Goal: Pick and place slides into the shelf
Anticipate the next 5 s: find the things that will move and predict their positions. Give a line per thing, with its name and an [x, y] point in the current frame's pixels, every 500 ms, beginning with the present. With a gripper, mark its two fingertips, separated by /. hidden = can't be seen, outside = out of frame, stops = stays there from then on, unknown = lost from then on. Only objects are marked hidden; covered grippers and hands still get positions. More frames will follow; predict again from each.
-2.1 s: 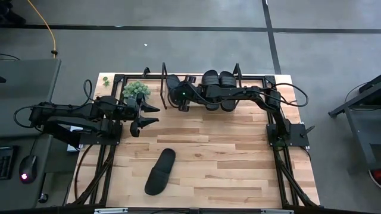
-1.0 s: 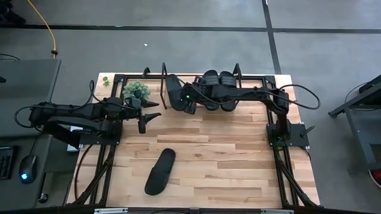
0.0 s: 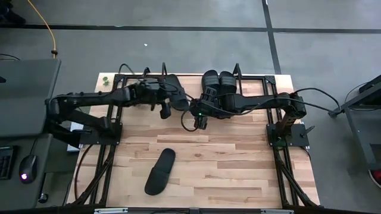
black metal shoe rack: [201, 89] [201, 89] [201, 89] [201, 89] [201, 89] [199, 89] [196, 90] [195, 90] [194, 90] [193, 90] [189, 90]
black slide sandal: [176, 92] [176, 92] [176, 92] [176, 92] [175, 92] [173, 92] [169, 92] [168, 92] [167, 92] [166, 92] [161, 92]
black slide sandal: [211, 90] [211, 90] [211, 90] [211, 90] [210, 90] [209, 90] [206, 90] [205, 91] [204, 91] [204, 91] [200, 91]
black slide sandal: [228, 92] [228, 92] [228, 92] [228, 92] [228, 91] [226, 91] [222, 92] [222, 92] [221, 92] [220, 92] [216, 93]
robot's left gripper: [177, 95]/[178, 102] [183, 93]/[184, 101] [185, 94]/[186, 101] [189, 92]/[189, 100] [186, 93]/[187, 100] [181, 93]/[182, 100] [176, 94]/[177, 101] [174, 94]/[175, 101] [178, 97]/[179, 104] [178, 100]/[179, 107] [172, 100]/[173, 106]
robot's right gripper: [194, 112]/[197, 102] [199, 118]/[201, 108] [199, 123]/[201, 112] stops

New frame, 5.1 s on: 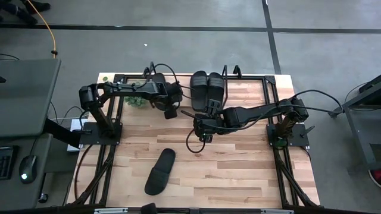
robot's left gripper: [171, 100]/[172, 107] [168, 98]/[170, 105] [172, 95]/[173, 103] [166, 92]/[168, 100] [162, 104]/[164, 112] [157, 118]/[159, 127] [151, 138]/[152, 148] [152, 151]/[153, 160] [155, 164]/[154, 171] [155, 181]/[152, 188] [154, 189]/[150, 197]
robot's right gripper: [200, 124]/[202, 113] [200, 124]/[202, 113] [200, 122]/[203, 112] [203, 119]/[206, 109] [205, 116]/[209, 106] [205, 114]/[208, 103] [194, 130]/[194, 119] [193, 139]/[194, 130] [189, 145]/[190, 134] stops

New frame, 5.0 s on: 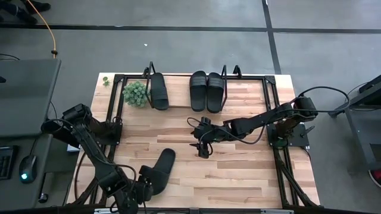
robot's left gripper: [154, 189]/[150, 197] [157, 177]/[155, 185] [157, 185]/[154, 193] [160, 202]/[156, 210] [162, 203]/[158, 211] [164, 199]/[162, 207] [162, 191]/[161, 198] [157, 187]/[156, 194] [156, 189]/[154, 196] [156, 190]/[155, 197] [154, 182]/[153, 189]

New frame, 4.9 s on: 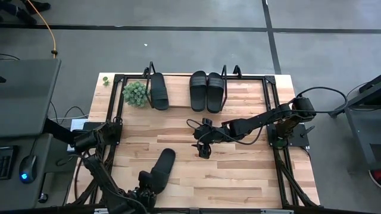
black slide sandal: [160, 172] [161, 171] [162, 170] [163, 169] [163, 168] [164, 167] [165, 164] [163, 161] [162, 159] stops
robot's left gripper: [155, 184]/[153, 190] [156, 178]/[155, 185] [157, 177]/[157, 183] [158, 176]/[158, 183] [158, 174]/[158, 180] [160, 172]/[160, 178] [162, 168]/[162, 174] [160, 165]/[161, 170] [160, 162]/[161, 168] stops

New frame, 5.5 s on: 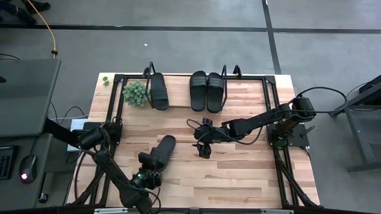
black slide sandal: [160, 157] [165, 145] [170, 134] [175, 121] [172, 102] [169, 83] [175, 82] [178, 85] [178, 87] [178, 89] [178, 91]
robot's left gripper: [158, 159]/[158, 159] [162, 148]/[163, 148] [168, 140]/[168, 140] [171, 124]/[171, 124] [164, 96]/[164, 96] [163, 81]/[163, 81] [173, 81]/[173, 81] [174, 80]/[174, 80] [177, 83]/[177, 84] [175, 86]/[175, 87] [179, 91]/[179, 92]
robot's right gripper: [192, 145]/[193, 136] [192, 138]/[194, 128] [200, 121]/[205, 112] [205, 111]/[210, 102] [207, 105]/[211, 97] stops

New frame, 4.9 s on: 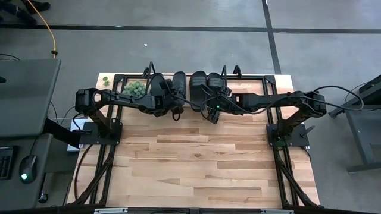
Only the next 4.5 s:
robot's left gripper: [178, 90]/[178, 90] [179, 93]/[179, 94] [180, 97]/[180, 97] [179, 94]/[182, 101] [177, 89]/[180, 98] [178, 105]/[181, 115] [180, 112]/[182, 122] [175, 116]/[176, 128] [169, 115]/[170, 127] [162, 111]/[163, 123]
robot's right gripper: [207, 108]/[211, 99] [207, 108]/[211, 99] [207, 108]/[211, 99] [207, 108]/[211, 100] [207, 108]/[210, 100] [205, 108]/[209, 100] [200, 111]/[204, 102] [194, 122]/[194, 111] [205, 130]/[204, 118] [220, 134]/[219, 121]

